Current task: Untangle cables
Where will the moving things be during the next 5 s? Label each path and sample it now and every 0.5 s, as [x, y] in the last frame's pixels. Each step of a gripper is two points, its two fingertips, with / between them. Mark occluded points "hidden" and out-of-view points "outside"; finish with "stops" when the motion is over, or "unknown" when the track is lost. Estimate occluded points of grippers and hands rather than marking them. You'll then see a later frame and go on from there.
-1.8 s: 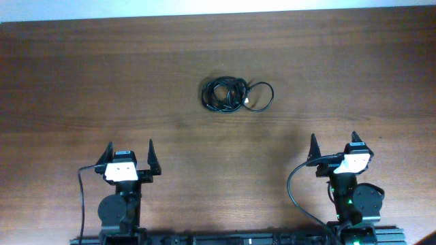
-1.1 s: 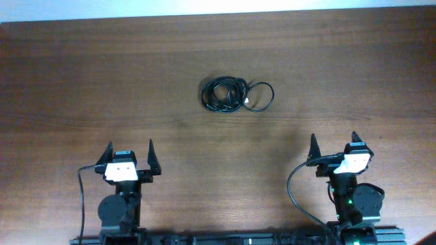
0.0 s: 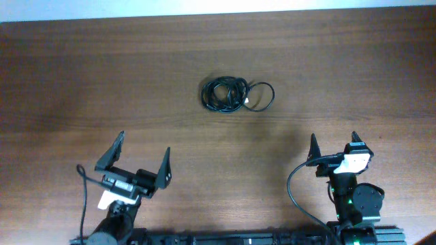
black cable: [225, 95] [225, 95] [225, 95] [225, 95] [225, 95] [224, 95] [223, 96] [223, 96] [222, 91] [219, 79] [220, 76]
long black cable: [224, 95] [224, 95] [224, 95] [224, 95] [223, 96] [222, 96] [221, 97] [220, 105] [220, 118] [221, 120] [220, 115]
short black cable with white tag: [244, 96] [244, 96] [244, 96] [244, 96] [242, 96] [240, 96] [237, 96] [232, 100] [232, 110] [242, 121] [238, 128]
robot's left gripper: [125, 131]/[167, 145] [134, 91]/[174, 113] [174, 67]/[201, 78] [153, 75]/[182, 72] [149, 80]/[176, 73] [149, 83]/[177, 76] [151, 83]/[179, 76] [165, 86]/[193, 82] [171, 89]/[199, 85] [197, 82]/[213, 82] [222, 73]/[226, 84]
robot's right gripper: [314, 135]/[350, 133] [314, 135]/[350, 133] [298, 139]/[327, 133] [319, 126]/[353, 112] [231, 71]/[255, 78] [221, 90]/[241, 92] [227, 88]/[238, 89] [220, 27]/[220, 27] [214, 36]/[214, 36] [214, 16]/[215, 16] [218, 4]/[218, 5]

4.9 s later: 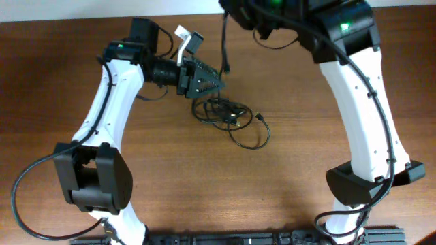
black cable: [221, 75] [218, 78] [203, 68] [198, 65] [168, 35] [114, 26] [24, 48] [58, 34] [75, 38] [92, 42] [91, 42]
long black cable: [221, 113] [218, 125] [213, 114] [212, 120] [206, 115] [203, 112] stops
short black cable with white tag: [238, 125] [235, 140] [225, 119] [230, 122] [228, 121] stops
robot's left gripper: [220, 73]/[224, 84] [226, 81]/[227, 81] [207, 40]/[207, 40] [203, 8]/[203, 8] outside outside [32, 2]/[32, 2] [91, 28]/[102, 27] [69, 46]/[86, 40] [78, 67]/[100, 59] [83, 69]/[95, 64]
robot's right gripper: [221, 3]/[222, 3] [221, 6]/[221, 6] [238, 39]/[268, 52] [208, 71]/[234, 68] [229, 65]/[262, 64] [234, 71]/[268, 70] [234, 76]/[268, 76] stops

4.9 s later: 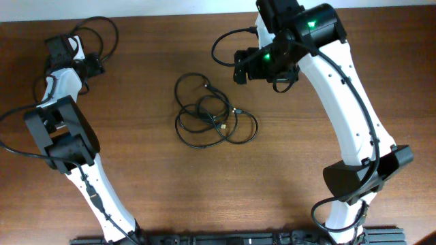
black cable: [92, 42] [86, 42] [84, 42] [74, 48] [63, 54] [52, 60] [48, 57] [45, 54] stops
long black cable: [203, 112] [203, 112] [203, 112] [203, 112] [203, 112] [203, 112] [203, 112] [203, 112] [203, 112] [203, 112] [215, 93]
robot's left gripper: [82, 69]/[100, 63] [58, 78]/[67, 74] [96, 52]/[124, 50] [93, 60]/[93, 60] [62, 59]/[76, 55] [56, 92]/[66, 87] [55, 86]/[55, 86] [59, 58]/[59, 58] [184, 77]/[200, 68] [219, 96]/[234, 91] [225, 76]/[225, 76]
robot's right gripper: [235, 78]/[269, 78] [236, 80]/[269, 80] [227, 87]/[261, 84] [226, 89]/[260, 86] [226, 89]/[260, 86] [218, 95]/[252, 90] [219, 96]/[253, 90] [229, 91]/[265, 84] [286, 93]/[321, 96] [295, 93]/[331, 93] [296, 93]/[332, 93]

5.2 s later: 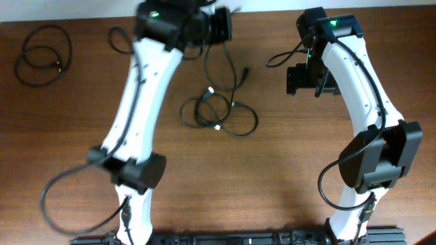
long black cable: [219, 85] [179, 33] [185, 25] [146, 50] [61, 88] [65, 105] [70, 123] [73, 136] [73, 133] [72, 131] [67, 131]
short black cable with white tag: [225, 116] [197, 86] [195, 89] [207, 93] stops
robot's left gripper: [227, 28]/[227, 28] outside outside outside outside outside [1, 151]/[1, 150] [49, 171]/[48, 167] [38, 131]/[41, 103] [76, 102]/[94, 85] [97, 111]/[116, 101]

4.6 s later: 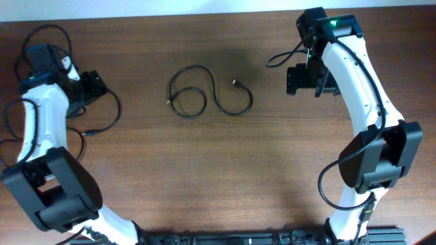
long black cable: [72, 131] [66, 131] [62, 132] [61, 134] [57, 131] [65, 117] [63, 129] [49, 138] [39, 142] [41, 146] [42, 147]
robot's left gripper: [84, 103]/[106, 88] [100, 112]/[117, 104] [110, 117]/[119, 114] [114, 115]/[114, 115] [87, 76]/[87, 76] [95, 57]/[95, 57] [105, 99]/[105, 99] [75, 115]/[75, 115] [46, 110]/[46, 110] [14, 136]/[26, 108] [11, 194]/[13, 160]

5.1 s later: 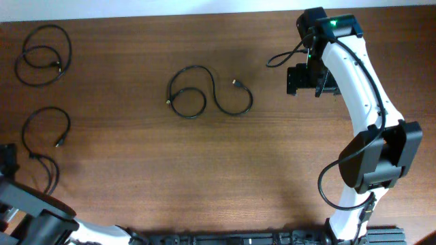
short black cable with white tag: [207, 93] [207, 93] [207, 93] [207, 93] [207, 93] [205, 92] [202, 91] [199, 90] [173, 75] [148, 61] [127, 49]
robot's left gripper: [12, 197]/[11, 163] [5, 201]/[5, 195] [9, 176]/[10, 173] outside [93, 68]/[114, 51] [204, 83]/[229, 80] [199, 98]/[217, 95] [201, 87]/[201, 87] [152, 24]/[152, 24] [106, 37]/[106, 37] [96, 56]/[108, 51]

